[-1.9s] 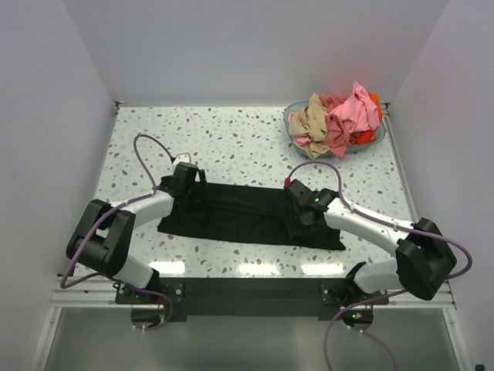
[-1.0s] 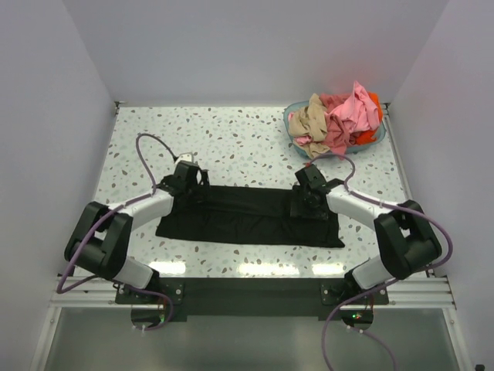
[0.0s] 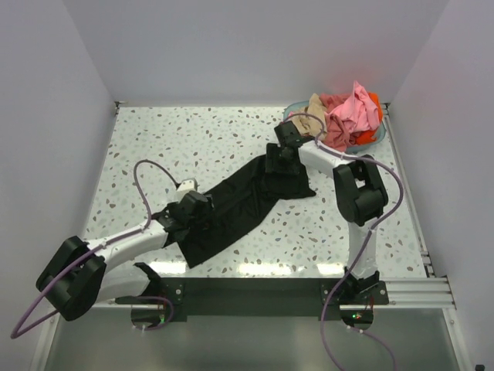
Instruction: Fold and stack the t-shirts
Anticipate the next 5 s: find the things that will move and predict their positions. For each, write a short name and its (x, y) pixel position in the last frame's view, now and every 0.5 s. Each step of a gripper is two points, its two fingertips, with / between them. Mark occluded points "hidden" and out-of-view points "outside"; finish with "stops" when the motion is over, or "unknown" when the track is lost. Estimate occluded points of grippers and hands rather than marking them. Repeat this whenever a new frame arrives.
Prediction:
black t-shirt: (242, 205) (239, 203) (240, 204) (240, 204) (241, 204) (245, 203) (249, 203) stops
robot's left gripper: (190, 224)/(215, 219) (203, 242)/(228, 244) (215, 239)/(242, 244) (222, 237)/(248, 245) (227, 241)/(251, 250) (249, 243)/(271, 253) (258, 248)/(279, 261) (243, 212)/(270, 221) (204, 233)/(229, 235) (206, 260)/(227, 263) (211, 264)/(231, 266)
robot's right gripper: (267, 175)/(283, 176) (242, 162)/(258, 162) (245, 149)/(266, 148) (250, 166)/(272, 165) (247, 173)/(267, 173) (252, 151)/(272, 153) (243, 139)/(263, 141) (247, 123)/(269, 123) (264, 192)/(288, 189) (281, 246)/(303, 245) (283, 268)/(299, 267)

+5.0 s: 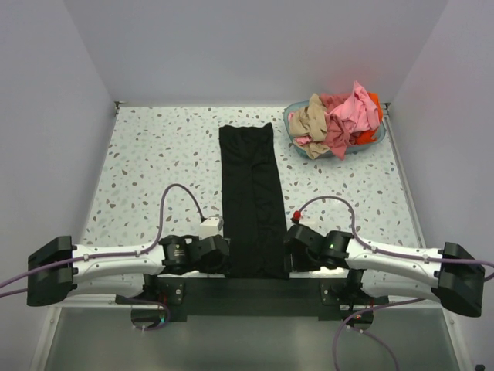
black t-shirt: (253, 203) (253, 203) (253, 203) (253, 203) (252, 199) (252, 191) (251, 182) (251, 175) stops
robot's left gripper: (211, 264)/(230, 266) (216, 265)/(232, 267) (221, 271)/(230, 272) (226, 274)/(226, 274) (230, 265)/(230, 265) (230, 235)/(230, 235) (226, 208)/(226, 208) (228, 186)/(228, 186) (227, 175)/(227, 175) (211, 157)/(233, 152) (202, 198)/(224, 195)
robot's right gripper: (283, 269)/(299, 268) (277, 274)/(290, 274) (275, 276)/(286, 276) (280, 276)/(284, 276) (280, 266)/(280, 266) (277, 232)/(277, 232) (270, 204)/(270, 204) (268, 181)/(268, 181) (269, 175)/(269, 175) (264, 155)/(284, 154) (276, 193)/(295, 193)

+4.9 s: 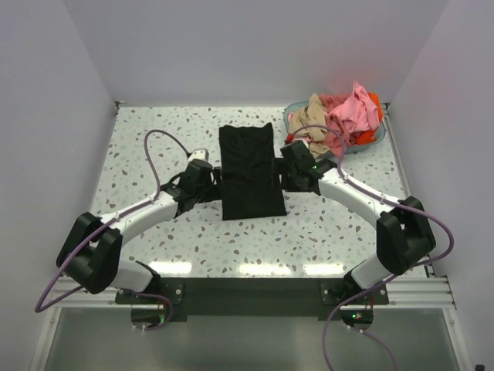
black t-shirt: (251, 173) (251, 173) (251, 173) (252, 176) (256, 191) (263, 221) (264, 242) (265, 230) (265, 222) (268, 221) (266, 217)
robot's left gripper: (202, 193)/(224, 191) (210, 209)/(232, 208) (213, 214)/(232, 213) (227, 215)/(228, 215) (231, 229)/(231, 229) (236, 262)/(236, 262) (245, 276)/(245, 276) (240, 243)/(240, 243) (239, 228)/(239, 228) (237, 218)/(237, 218) (234, 204)/(234, 204)
robot's right gripper: (274, 187)/(294, 187) (276, 205)/(293, 206) (274, 209)/(289, 210) (278, 210)/(281, 210) (284, 227)/(284, 227) (289, 266)/(289, 266) (291, 275)/(291, 275) (298, 247)/(298, 247) (301, 219)/(301, 219) (297, 203)/(297, 203) (294, 189)/(294, 189)

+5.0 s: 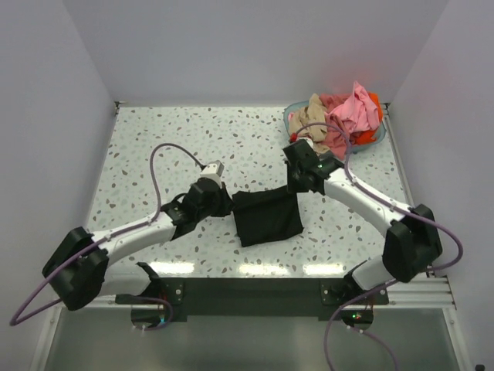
black t-shirt: (266, 216) (268, 210) (268, 209) (268, 209) (268, 209) (263, 205) (231, 180) (189, 155) (169, 148) (152, 142) (137, 138)
robot's left gripper: (232, 203)/(234, 203) (220, 180)/(243, 179) (221, 211)/(242, 209) (232, 216)/(251, 213) (247, 214)/(261, 212) (247, 204)/(247, 204) (212, 172)/(212, 172) (171, 148)/(171, 148) (137, 148)/(137, 148) (131, 134)/(131, 134) (104, 137)/(128, 138)
robot's right gripper: (293, 187)/(293, 187) (283, 165)/(302, 165) (284, 205)/(292, 205) (281, 214)/(287, 214) (280, 214)/(285, 215) (280, 218)/(287, 219) (282, 208)/(299, 208) (280, 209)/(297, 207) (280, 210)/(297, 208) (281, 213)/(297, 211) (280, 214)/(297, 212)

